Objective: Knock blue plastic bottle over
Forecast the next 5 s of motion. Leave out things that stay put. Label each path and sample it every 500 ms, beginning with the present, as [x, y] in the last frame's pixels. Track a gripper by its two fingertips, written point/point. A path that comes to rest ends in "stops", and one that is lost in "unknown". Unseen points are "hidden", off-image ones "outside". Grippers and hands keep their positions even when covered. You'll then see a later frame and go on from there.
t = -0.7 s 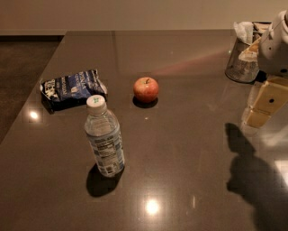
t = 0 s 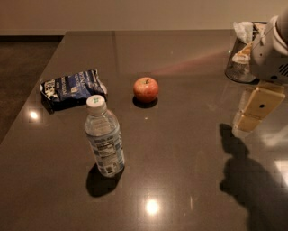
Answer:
clear plastic bottle with blue label: [105, 139] [105, 139] [105, 139] [105, 139] [105, 139] [105, 139] [106, 136] [107, 133] [116, 120] [133, 111] [158, 115]
robot gripper with yellow fingers: [238, 135]/[234, 59] [216, 145]/[214, 68] [194, 156]/[194, 77] [168, 168]/[171, 87] [136, 176]/[145, 94] [110, 176]/[122, 93] [98, 166]/[109, 99] [92, 150]/[101, 109] [100, 137]/[106, 104] [119, 129]/[123, 96] [150, 134]/[149, 100]

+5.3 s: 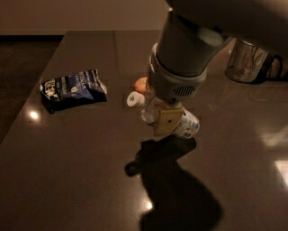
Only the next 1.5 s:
clear plastic bottle with blue label: [165, 116] [170, 120] [172, 124] [174, 128]
robot gripper with yellow fingers: [158, 135]/[156, 102] [163, 139]/[160, 107] [169, 149]/[163, 105] [177, 162]/[166, 100]

